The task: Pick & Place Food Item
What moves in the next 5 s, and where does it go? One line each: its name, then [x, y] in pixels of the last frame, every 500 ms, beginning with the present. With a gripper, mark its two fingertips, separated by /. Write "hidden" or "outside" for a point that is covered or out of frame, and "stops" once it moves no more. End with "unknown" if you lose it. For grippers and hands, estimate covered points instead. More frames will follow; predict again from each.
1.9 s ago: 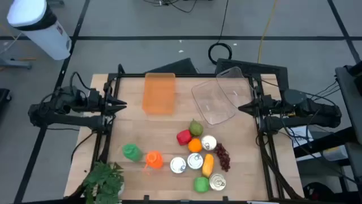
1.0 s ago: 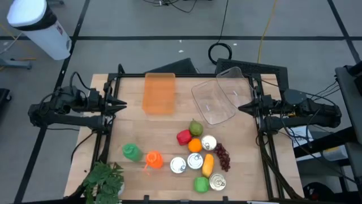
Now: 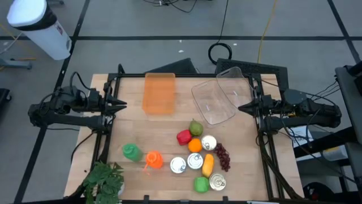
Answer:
robot's left gripper: [129, 103]/[128, 106] [129, 103]/[128, 106] [129, 103]/[128, 106] [129, 103]/[128, 106] [129, 103]/[128, 106] [129, 103]/[128, 106] [127, 98]/[126, 102] [133, 115]/[133, 117] [123, 114]/[122, 117] [129, 114]/[128, 117] [136, 114]/[135, 117]
robot's right gripper: [237, 108]/[237, 108] [237, 108]/[237, 108] [237, 108]/[237, 108] [237, 108]/[237, 108] [237, 108]/[237, 108] [237, 108]/[237, 108] [238, 105]/[238, 105] [234, 117]/[234, 117] [214, 139]/[211, 134] [210, 150]/[212, 138] [221, 158]/[225, 150]

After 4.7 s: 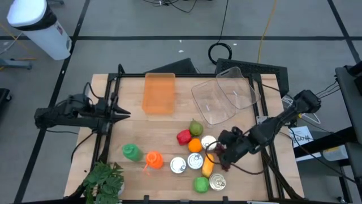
purple grape bunch: [223, 157] [223, 156] [223, 156] [221, 150] [219, 135] [225, 121] [230, 107] [235, 93] stops
robot's left gripper: [132, 114]/[131, 116] [138, 114]/[137, 117] [141, 115]/[141, 118] [142, 115]/[141, 118] [142, 113]/[141, 116] [142, 100]/[143, 102] [146, 102]/[147, 105] [146, 102]/[147, 105] [148, 103]/[149, 107] [170, 118]/[170, 129] [182, 127]/[182, 138]
robot's right gripper: [218, 152]/[222, 143] [220, 160]/[224, 152] [222, 157]/[224, 154] [222, 153]/[222, 152] [222, 136]/[222, 135] [232, 95]/[232, 95] [239, 85]/[239, 85] [235, 86]/[240, 83] [218, 96]/[222, 89] [216, 101]/[220, 91] [217, 102]/[220, 92]

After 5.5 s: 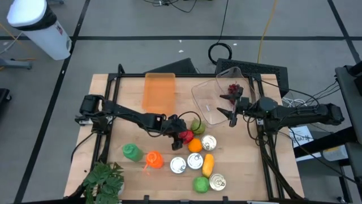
red bell pepper: [186, 137] [188, 136] [188, 136] [186, 135] [184, 134] [183, 134] [183, 134] [183, 134] [186, 122] [187, 112] [178, 126]
robot's left gripper: [184, 130]/[186, 141] [183, 131]/[185, 141] [183, 133]/[184, 138] [179, 131]/[182, 142] [184, 125]/[185, 138] [187, 129]/[186, 141] [185, 131]/[185, 137] [185, 132]/[185, 133] [183, 119]/[183, 120] [183, 110]/[183, 111] [184, 116]/[184, 117]
robot's right gripper: [216, 107]/[219, 96] [216, 110]/[218, 99] [216, 110]/[218, 99] [215, 110]/[217, 99] [214, 111]/[216, 100] [214, 111]/[216, 100] [214, 111]/[216, 100] [214, 111]/[216, 100] [213, 112]/[215, 101] [197, 122]/[199, 106] [186, 121]/[188, 106]

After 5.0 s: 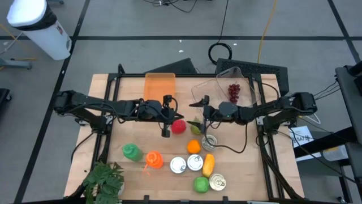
red bell pepper: [178, 126] [193, 114] [193, 114] [193, 111] [195, 105] [198, 98] [213, 87] [225, 83] stops
robot's left gripper: [184, 116]/[184, 117] [180, 113]/[180, 116] [177, 107]/[179, 116] [175, 107]/[177, 118] [175, 108]/[177, 118] [175, 107]/[177, 118] [175, 107]/[177, 118] [175, 107]/[177, 118] [175, 108]/[178, 118] [189, 122]/[188, 133] [195, 126]/[195, 135]
robot's right gripper: [186, 121]/[188, 106] [186, 123]/[188, 109] [186, 116]/[187, 103] [190, 117]/[190, 105] [190, 119]/[189, 109] [187, 114]/[187, 102] [210, 88]/[215, 79] [220, 79]/[229, 73] [218, 80]/[228, 73] [206, 95]/[213, 82] [202, 126]/[205, 111]

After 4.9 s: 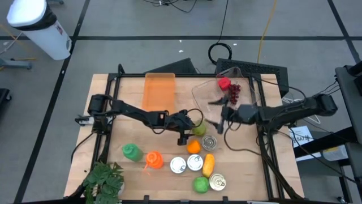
green pear: [199, 128] [201, 128] hidden hidden hidden [211, 103] [224, 85] [230, 79] [235, 78] stops
robot's left gripper: [195, 126]/[195, 135] [194, 123]/[195, 133] [186, 112]/[187, 123] [185, 113]/[185, 123] stops
robot's right gripper: [203, 120]/[206, 104] [198, 135]/[200, 120] [197, 134]/[197, 120] [200, 138]/[198, 126] [195, 133]/[194, 121] [205, 108]/[209, 95] [218, 84]/[226, 77] [225, 76]/[235, 73] [224, 76]/[235, 71] [213, 83]/[221, 75] [207, 130]/[207, 115]

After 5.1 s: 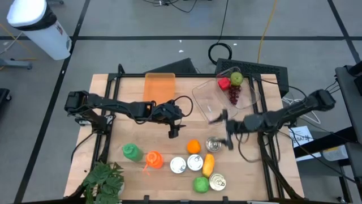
oblong yellow fruit: [208, 165] [208, 165] [208, 165] [208, 165] [204, 158] [202, 130] [202, 121] [201, 118] [200, 118] [201, 117] [204, 115]
robot's left gripper: [185, 116]/[186, 126] [186, 118]/[188, 128] [187, 118]/[189, 128] [187, 118]/[189, 128] [188, 118]/[190, 128] [190, 120]/[190, 130] [186, 114]/[188, 124] [190, 114]/[192, 128] [196, 115]/[199, 129] [197, 113]/[199, 121] [198, 102]/[200, 111]
robot's right gripper: [209, 141]/[207, 125] [212, 165]/[207, 150] [212, 171]/[206, 157] [212, 167]/[207, 157] [210, 162]/[207, 152] [206, 129]/[208, 120] [205, 123]/[208, 114] [205, 121]/[208, 113] [203, 121]/[206, 112] [203, 121]/[206, 112] [216, 116]/[221, 107]

